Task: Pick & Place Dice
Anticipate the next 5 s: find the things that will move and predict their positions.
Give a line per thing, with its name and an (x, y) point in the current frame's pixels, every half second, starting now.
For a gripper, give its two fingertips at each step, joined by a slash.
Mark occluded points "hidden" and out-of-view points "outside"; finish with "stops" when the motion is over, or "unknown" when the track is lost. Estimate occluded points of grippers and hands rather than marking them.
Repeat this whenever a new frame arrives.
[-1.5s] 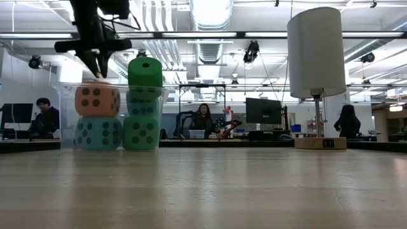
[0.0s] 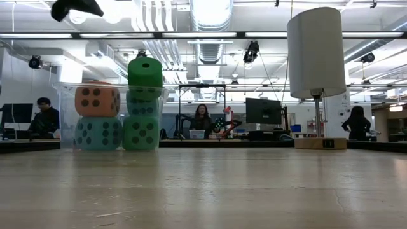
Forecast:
robot's left gripper: (104, 15)/(104, 15) outside outside outside outside (78, 0)/(78, 0) (101, 37)/(101, 37) (106, 43)/(106, 43) (108, 52)/(108, 52) (104, 52)/(103, 51) (104, 53)/(103, 52)
robot's right gripper: outside outside outside outside outside outside (326, 4)/(326, 5) (319, 28)/(319, 28) (316, 51)/(316, 52) (315, 60)/(315, 60) (315, 60)/(315, 60)

